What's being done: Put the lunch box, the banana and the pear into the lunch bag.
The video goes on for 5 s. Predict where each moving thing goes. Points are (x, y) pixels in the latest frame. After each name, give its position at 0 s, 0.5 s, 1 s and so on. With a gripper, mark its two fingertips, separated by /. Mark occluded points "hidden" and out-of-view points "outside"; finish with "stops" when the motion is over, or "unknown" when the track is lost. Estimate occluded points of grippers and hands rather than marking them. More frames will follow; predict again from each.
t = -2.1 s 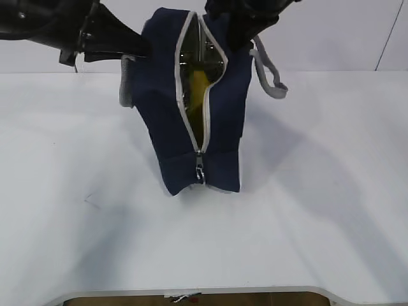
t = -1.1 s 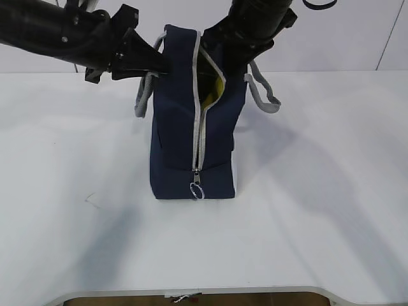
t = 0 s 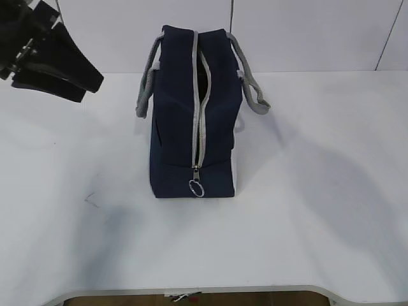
robot's left gripper: (87, 95)/(101, 86) (49, 74)/(66, 66) (39, 69)/(56, 61) (38, 69)/(55, 61) (38, 70)/(55, 61) (38, 69)/(55, 61) stops
robot's right gripper: outside (269, 68)/(300, 55) (284, 128)/(313, 112) (221, 195)/(244, 167) (209, 194)/(237, 176) (203, 214)/(229, 193) (191, 217)/(215, 196) (176, 210)/(200, 190) (179, 205)/(200, 188) (186, 199)/(197, 191) (191, 195)/(200, 189)

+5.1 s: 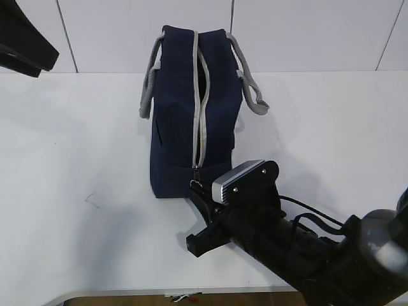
navy lunch bag: (197, 111) (197, 111) (197, 111) (197, 110) (197, 108) (192, 107) (188, 110) (184, 112) (183, 112) (181, 113) (178, 115)
robot's left gripper: (40, 68)/(52, 62) (40, 68)/(52, 62) (40, 68)/(52, 62) (40, 68)/(52, 62) (23, 78)/(36, 75) (47, 108)/(60, 110) (75, 126)/(87, 129) (113, 137)/(123, 142) (131, 128)/(145, 135) (151, 113)/(162, 119) (150, 124)/(150, 124)
robot's right gripper: (192, 194)/(199, 190) (196, 192)/(196, 192) (197, 185)/(197, 184) (199, 172)/(200, 171) (202, 160)/(203, 160) (191, 129)/(191, 129) (183, 92)/(184, 91) (175, 72)/(175, 72) (177, 60)/(178, 59) (177, 59)/(178, 59) (179, 52)/(180, 52)

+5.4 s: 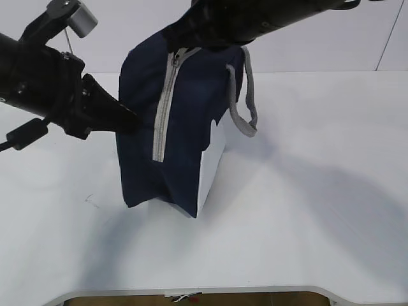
navy lunch bag: (176, 116) (172, 120) (168, 123) (167, 125) (159, 128) (152, 130) (150, 136) (145, 146) (143, 150) (136, 150) (125, 151)
robot's left gripper: (139, 122)/(139, 122) (125, 134)/(125, 134) (119, 137)/(119, 137) (115, 137)/(115, 137) (102, 126)/(102, 126) (94, 132)/(94, 132) (95, 119)/(109, 129) (88, 38)/(110, 44) (127, 44)/(146, 49) (143, 64)/(146, 65) (125, 73)/(126, 73)
robot's right gripper: (192, 36)/(193, 36) (186, 17)/(187, 17) (194, 16)/(195, 16) (234, 15)/(234, 15) (225, 36)/(225, 36) (216, 49)/(216, 49) (203, 64)/(204, 64) (202, 66)/(203, 66) (202, 65)/(202, 65) (202, 65)/(202, 65) (203, 56)/(204, 56)

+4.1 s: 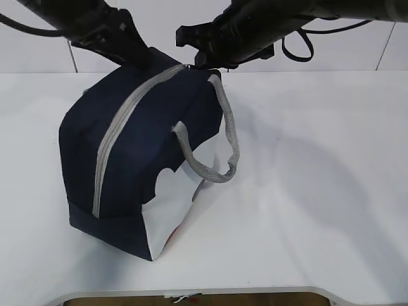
navy lunch bag: (142, 150) (134, 149) (121, 151) (115, 154) (113, 155) (116, 154) (125, 151) (130, 146) (134, 140) (139, 135) (140, 134)
robot's left gripper: (132, 57)/(151, 61) (144, 65)/(144, 65) (120, 72)/(120, 72) (116, 67)/(116, 67) (116, 64)/(116, 64) (122, 69)/(122, 69) (139, 72)/(140, 72) (163, 58)/(163, 59) (157, 43)/(169, 46) (82, 37)/(98, 42) (24, 19)/(45, 19)
robot's right gripper: (202, 65)/(202, 65) (201, 64)/(202, 64) (205, 55)/(206, 55) (212, 85)/(212, 85) (208, 95)/(209, 95) (203, 86)/(215, 88) (198, 54)/(222, 52) (232, 55)/(256, 47) (237, 32)/(262, 24) (255, 31)/(283, 23) (309, 64)/(341, 55)

